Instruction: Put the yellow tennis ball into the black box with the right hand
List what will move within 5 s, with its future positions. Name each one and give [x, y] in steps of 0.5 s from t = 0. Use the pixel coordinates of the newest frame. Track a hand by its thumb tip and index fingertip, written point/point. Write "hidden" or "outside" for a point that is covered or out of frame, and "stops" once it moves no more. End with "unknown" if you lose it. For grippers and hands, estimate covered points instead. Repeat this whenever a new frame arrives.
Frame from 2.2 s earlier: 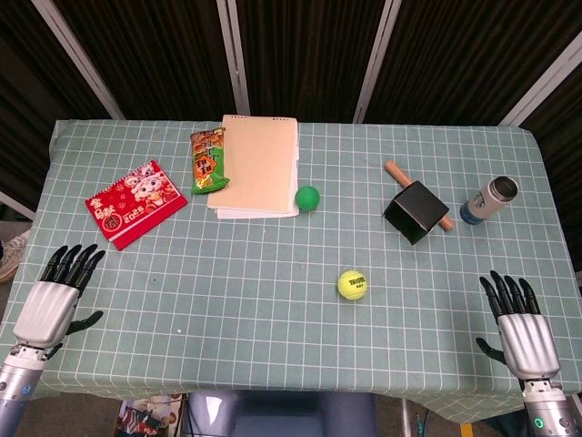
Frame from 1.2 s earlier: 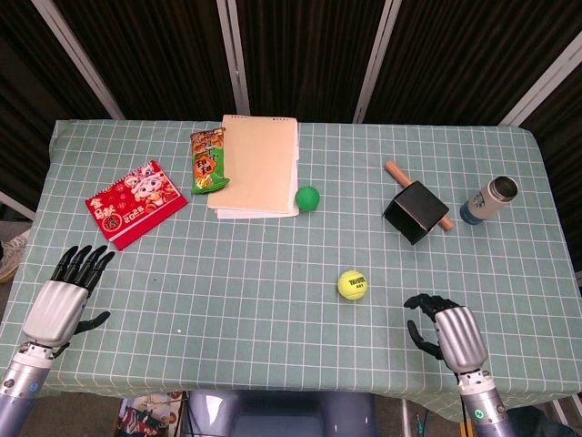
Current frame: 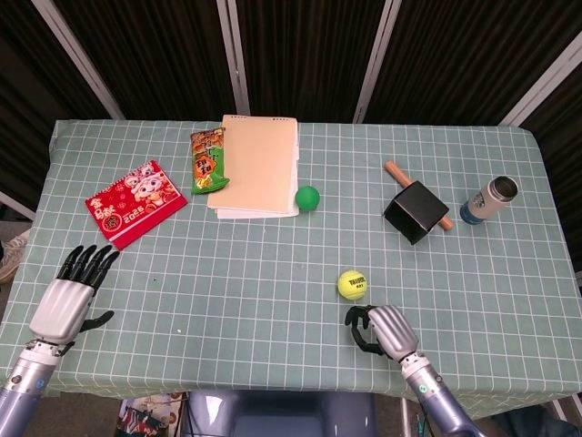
yellow tennis ball: [352, 285] [352, 285] [352, 285] [352, 285] [353, 282] [358, 273] [361, 263] [364, 254] [363, 247] [366, 243] [366, 243]
right robot hand: [353, 327]/[346, 323] [342, 317]/[335, 313] [338, 316]/[331, 314] [326, 318]/[318, 315] [325, 310]/[317, 306] [332, 298]/[323, 293] [341, 286]/[332, 280] [350, 276]/[341, 268] [354, 271]/[345, 259] [349, 270]/[341, 258] [333, 277]/[325, 263]

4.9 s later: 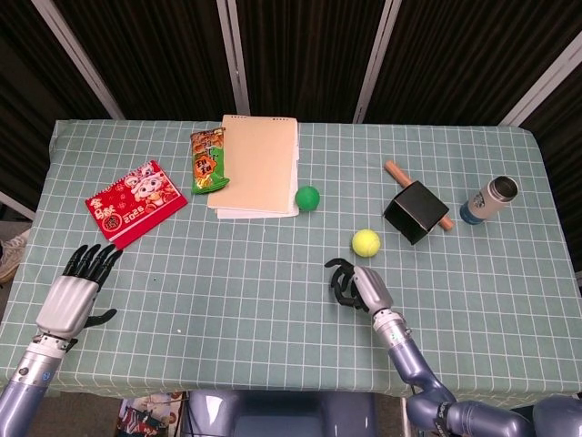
yellow tennis ball: [366, 243] [366, 243] [366, 242] [369, 233] [375, 223] [381, 217] [388, 213] [397, 212] [405, 211] [411, 209] [416, 207]
right robot hand: [334, 280]/[326, 266] [332, 269]/[325, 252] [331, 260]/[323, 240] [341, 253]/[333, 232] [348, 240]/[342, 218] [356, 229]/[357, 199] [360, 229]/[363, 200] [360, 229]/[364, 198] [368, 229]/[371, 198] [374, 229]/[376, 198] [377, 228]/[378, 196]

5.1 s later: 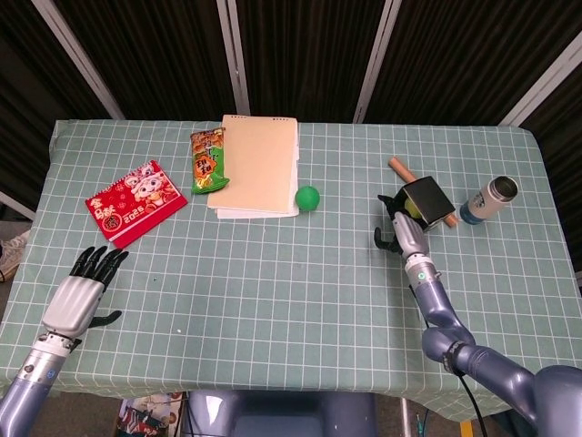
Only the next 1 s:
right robot hand: [377, 228]/[378, 196] [375, 251]/[372, 216] [430, 279]/[433, 235]

